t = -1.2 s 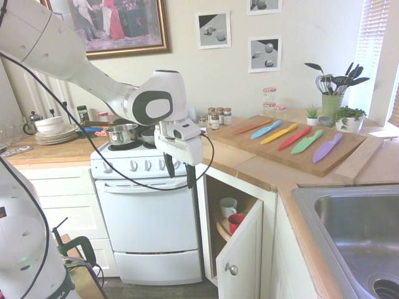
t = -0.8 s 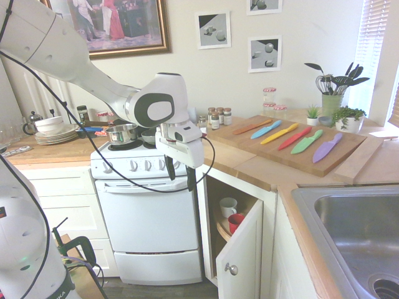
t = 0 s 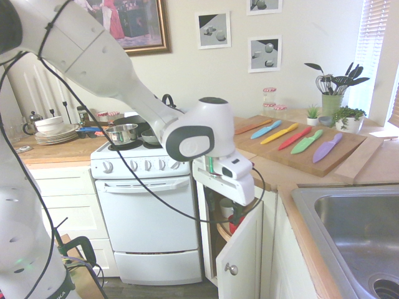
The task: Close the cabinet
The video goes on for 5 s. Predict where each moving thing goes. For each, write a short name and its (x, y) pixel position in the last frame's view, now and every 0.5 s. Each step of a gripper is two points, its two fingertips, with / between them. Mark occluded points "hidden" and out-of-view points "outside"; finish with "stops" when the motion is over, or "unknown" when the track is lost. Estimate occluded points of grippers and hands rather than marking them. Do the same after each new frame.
white cabinet door: (241, 263) (241, 263) (241, 263) (241, 263) (240, 263) (241, 263) (241, 263) (241, 263) (237, 262) (227, 259) (222, 253)
robot gripper: (211, 211)/(235, 225) (228, 226)/(254, 244) (241, 239)/(268, 257) (240, 243)/(267, 261) (241, 246)/(264, 262) (244, 248)/(260, 260) (247, 251)/(256, 257) (246, 252)/(250, 255) (238, 249)/(241, 251) (224, 239)/(227, 240) (213, 225)/(216, 225)

